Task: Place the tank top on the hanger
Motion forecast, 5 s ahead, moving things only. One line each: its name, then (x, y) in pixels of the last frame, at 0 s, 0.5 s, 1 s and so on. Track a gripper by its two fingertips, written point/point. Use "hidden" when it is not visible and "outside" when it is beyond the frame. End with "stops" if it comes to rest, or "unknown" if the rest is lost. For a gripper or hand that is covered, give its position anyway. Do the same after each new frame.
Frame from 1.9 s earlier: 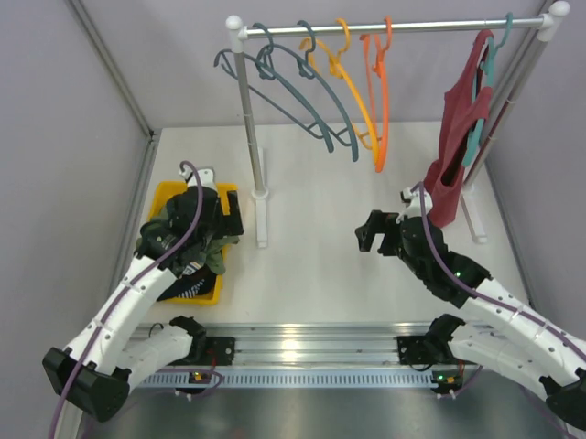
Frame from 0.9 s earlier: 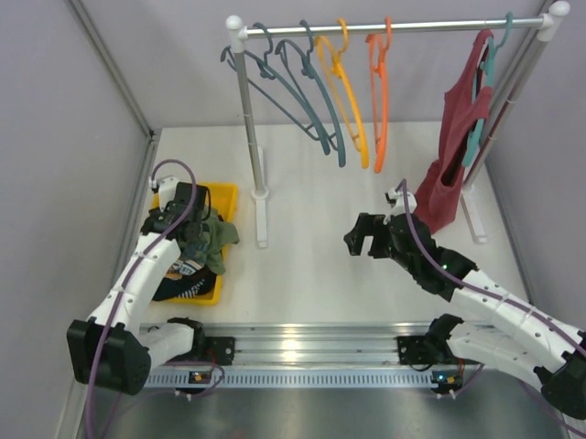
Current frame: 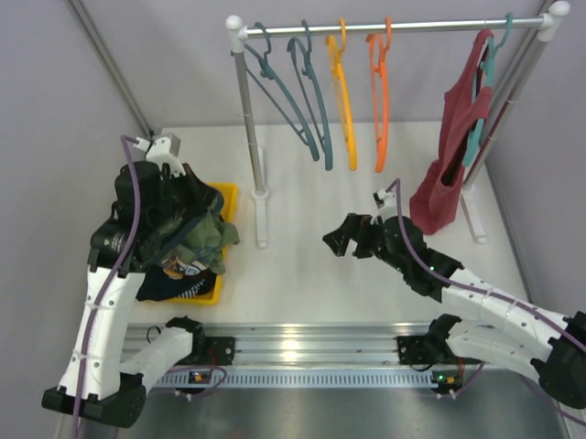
green tank top: (195, 235) (218, 209) (226, 208) (227, 209) (253, 211) (299, 199) (309, 227) (312, 263) (312, 271) stops
robot's left gripper: (217, 191)/(217, 191) (235, 147)/(235, 147) (251, 151)/(251, 151) (252, 160)/(252, 160) (246, 153)/(246, 153) (240, 114)/(240, 114) (237, 135)/(237, 135) (265, 253)/(265, 253) (279, 251)/(281, 251) (266, 254)/(280, 252) (256, 244)/(272, 243)
robot's right gripper: (325, 237)/(350, 235) (316, 232)/(339, 232) (281, 234)/(305, 231) (278, 230)/(278, 230) (317, 229)/(318, 229) (369, 162)/(370, 162) (345, 171)/(346, 170) (364, 275)/(364, 275) (356, 275)/(359, 275) (350, 268)/(373, 270) (368, 246)/(389, 248)

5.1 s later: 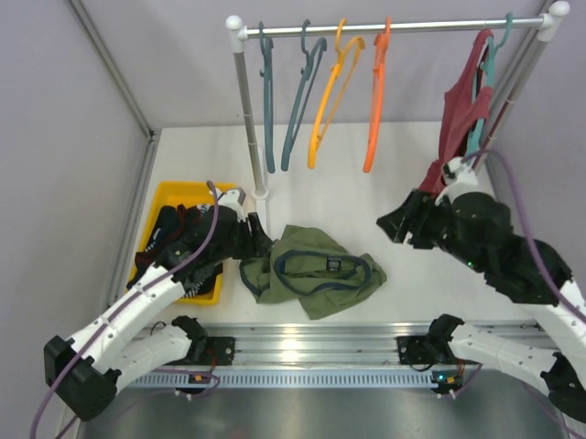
orange hanger: (377, 93) (375, 92) (374, 85) (364, 88) (375, 91) (374, 92) (377, 93) (378, 93) (379, 93) (378, 93) (381, 89)
robot's right gripper: (378, 219)/(400, 221) (362, 95)/(393, 97) (359, 105)/(381, 104) (362, 112)/(392, 111) (374, 97)/(415, 100) (355, 94)/(384, 94) (371, 95)/(390, 95) (376, 97)/(387, 97) (379, 96)/(387, 96) (379, 98)/(383, 98) (378, 98)/(381, 98)

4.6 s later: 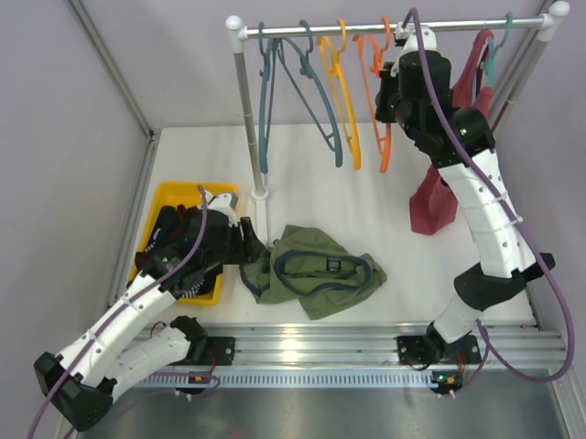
orange hanger: (378, 93) (381, 88) (385, 83) (391, 84) (404, 89) (415, 164) (402, 237) (391, 255) (387, 272) (380, 282) (363, 280)
robot's left gripper: (245, 248)/(263, 247) (245, 248)/(263, 247) (245, 248)/(263, 248) (245, 248)/(264, 247) (248, 248)/(268, 248) (257, 253)/(274, 254) (273, 259)/(291, 262) (273, 261)/(288, 265) (275, 264)/(285, 267) (277, 265)/(277, 265) (278, 262)/(278, 262)
robot's right gripper: (379, 98)/(382, 98) (379, 97)/(382, 97) (386, 89)/(389, 89) (390, 92)/(394, 92) (403, 90)/(406, 90) (435, 171)/(438, 171) (403, 246)/(405, 246) (395, 256)/(398, 256) (397, 272)/(400, 271) (388, 287)/(390, 286) (370, 280)/(372, 279)

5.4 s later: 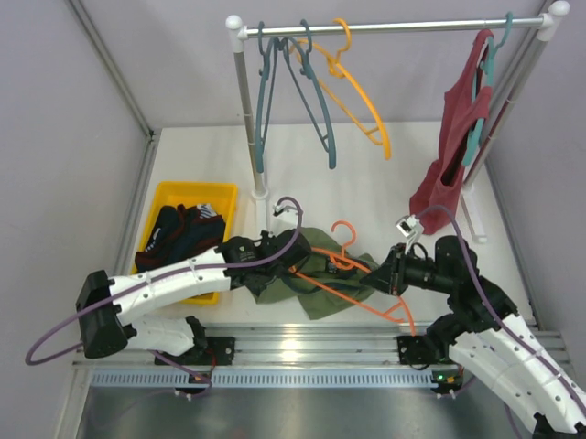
orange hanger: (350, 278) (335, 276) (310, 276) (306, 274) (304, 273) (304, 274) (303, 274) (299, 274) (299, 268) (299, 262) (299, 261)
robot's left gripper: (279, 260)/(279, 260) (280, 259)/(280, 259) (281, 257)/(281, 257) (276, 254)/(286, 258) (291, 250)/(304, 256) (299, 252)/(309, 256) (304, 252)/(304, 252) (299, 251)/(299, 251) (297, 244)/(297, 244) (296, 239)/(296, 239) (295, 238)/(295, 238)
robot's right gripper: (360, 279)/(361, 278) (345, 278)/(346, 277) (320, 283)/(321, 282) (316, 276)/(317, 275) (317, 278)/(318, 276) (317, 278)/(318, 277) (319, 278)/(321, 276) (349, 262)/(359, 259) (373, 283)/(383, 282) (363, 291)/(374, 290) (363, 287)/(365, 287)

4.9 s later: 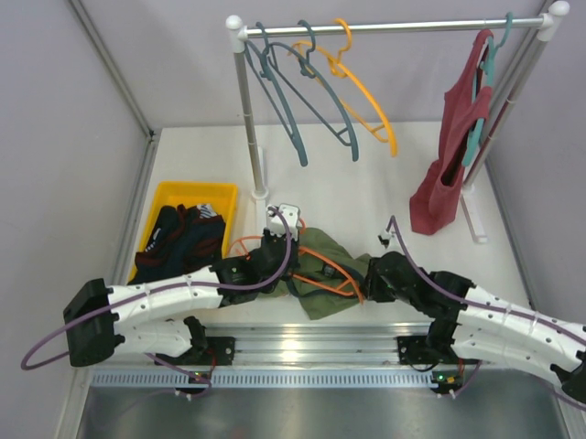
robot's right gripper: (361, 288)/(367, 288) (370, 288)/(370, 288) (372, 288)/(373, 288) (354, 278)/(354, 278) (344, 262)/(347, 262) (344, 261)/(357, 259) (361, 287)/(368, 286) (362, 287)/(372, 286) (363, 281)/(363, 281) (351, 267)/(352, 267) (333, 249)/(333, 249)

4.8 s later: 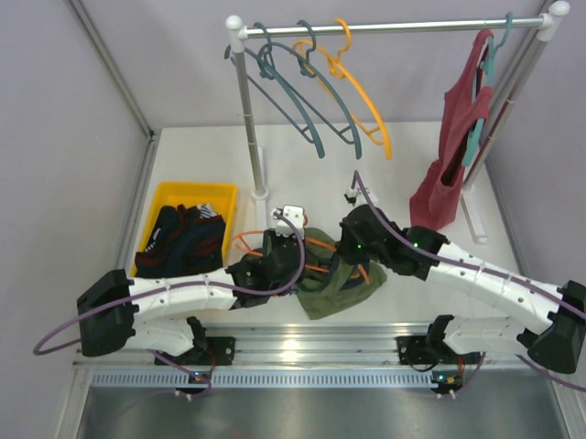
green tank top: (318, 272) (318, 272) (318, 272) (318, 272) (318, 272) (319, 270) (324, 266) (329, 258) (335, 251) (356, 236) (377, 221)
orange hanger: (305, 252) (308, 254) (311, 255) (311, 256) (312, 255) (315, 254) (329, 247) (353, 237) (376, 226) (410, 191) (438, 150)
robot's left gripper: (298, 229)/(298, 229) (307, 233)/(307, 233) (309, 233)/(309, 233) (310, 234)/(310, 234) (312, 232)/(312, 232) (315, 229)/(315, 229) (319, 224)/(323, 226) (310, 206)/(324, 211) (289, 192)/(303, 196) stops
robot's right gripper: (339, 250)/(339, 250) (329, 251)/(338, 248) (343, 263)/(359, 254) (343, 272)/(360, 260) (333, 271)/(346, 261) (332, 266)/(334, 265) (336, 264)/(338, 262) (355, 253)/(357, 251) (384, 247)/(387, 246) (424, 213)/(428, 213) (436, 174)/(440, 174)

